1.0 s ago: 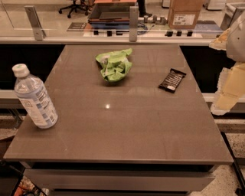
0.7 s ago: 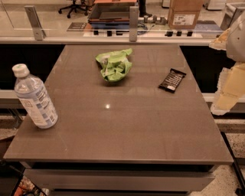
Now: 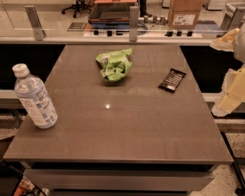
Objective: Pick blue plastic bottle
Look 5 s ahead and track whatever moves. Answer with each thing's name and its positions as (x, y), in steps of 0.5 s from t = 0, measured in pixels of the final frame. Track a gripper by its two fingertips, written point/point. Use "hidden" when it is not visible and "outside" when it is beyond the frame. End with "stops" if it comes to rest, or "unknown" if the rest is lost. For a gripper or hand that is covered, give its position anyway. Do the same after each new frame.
robot gripper: (215, 112)/(211, 45) (197, 116)/(191, 46) (174, 121)/(169, 47) (150, 131)/(158, 57) (133, 135)/(148, 64) (120, 123)/(138, 62) (95, 110)/(117, 59) (70, 101)/(98, 55) (46, 97)/(79, 51) (29, 106)/(63, 57) (16, 113)/(49, 67)

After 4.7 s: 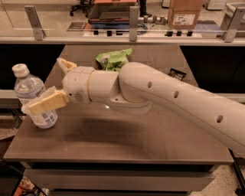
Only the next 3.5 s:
clear plastic bottle with blue label: (35, 98) (35, 98) (34, 99) (32, 100) (31, 101) (31, 96) (35, 82) (41, 61)
robot gripper: (24, 110)/(59, 60) (12, 114)/(45, 71) (10, 109)/(35, 78) (12, 102)/(29, 82) (10, 102)/(27, 83) (11, 98)/(28, 79) (15, 83)/(32, 64) (21, 64)/(39, 44)

